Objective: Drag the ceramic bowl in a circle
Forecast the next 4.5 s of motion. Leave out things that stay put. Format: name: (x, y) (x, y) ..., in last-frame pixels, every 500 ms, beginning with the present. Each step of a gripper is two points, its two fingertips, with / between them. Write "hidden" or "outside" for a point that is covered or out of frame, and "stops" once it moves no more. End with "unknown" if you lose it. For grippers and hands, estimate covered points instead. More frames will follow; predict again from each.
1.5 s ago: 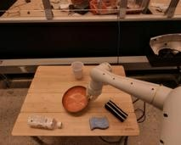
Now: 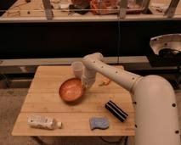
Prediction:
orange ceramic bowl: (72, 91) (76, 95) (80, 100) (64, 102) (56, 96) (66, 91) (75, 93) (74, 99) (63, 101) (62, 95)
robot's right gripper: (85, 92)/(84, 92) (97, 97)/(96, 96) (93, 102)/(92, 102) (78, 102)/(77, 102) (70, 94)/(69, 94) (79, 92)/(78, 92) (92, 95)/(91, 95) (88, 102)/(87, 101) (76, 102)/(74, 102) (76, 93)/(75, 93)

